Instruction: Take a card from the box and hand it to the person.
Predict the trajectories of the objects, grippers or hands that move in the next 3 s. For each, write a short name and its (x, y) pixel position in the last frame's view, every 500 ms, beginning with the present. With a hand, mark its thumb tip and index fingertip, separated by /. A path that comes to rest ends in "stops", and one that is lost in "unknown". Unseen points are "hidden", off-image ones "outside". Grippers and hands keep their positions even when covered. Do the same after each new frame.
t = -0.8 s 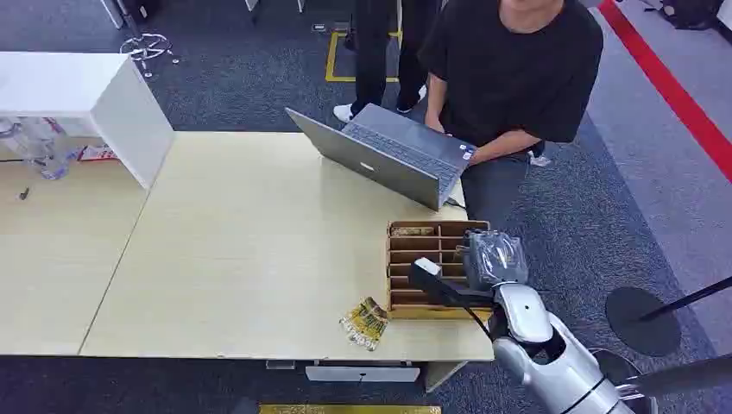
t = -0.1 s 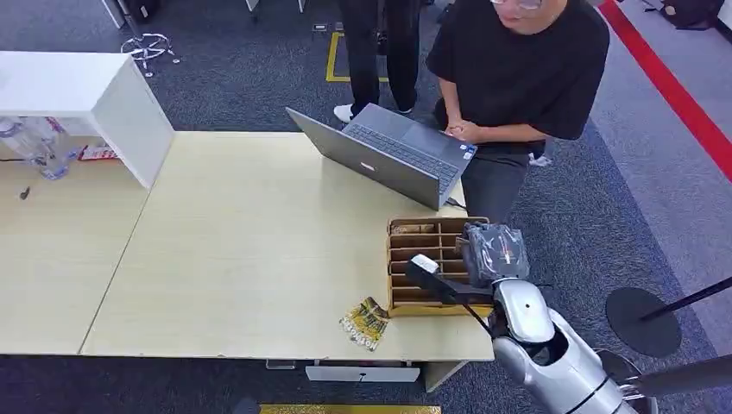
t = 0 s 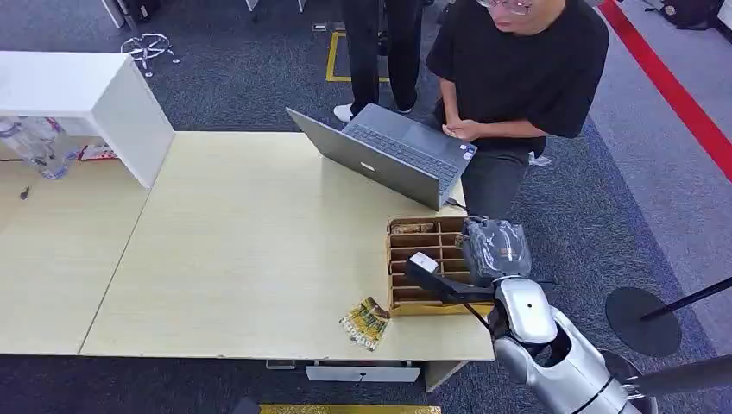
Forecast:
small pink card: hidden hidden (502, 174) hidden hidden hidden (522, 141)
five-fingered robot hand: (462, 241)/(469, 225) (471, 221)/(474, 205) (501, 182)/(511, 167) (514, 183)/(521, 166) (523, 184)/(527, 167) (524, 188)/(528, 167) (512, 212)/(532, 142)
human hand on the right: (451, 121)/(444, 129) (452, 126)/(446, 134) (461, 149)/(454, 158) (505, 156)/(503, 169) (520, 175)/(517, 189) (517, 192)/(519, 206) (524, 154)/(528, 160)

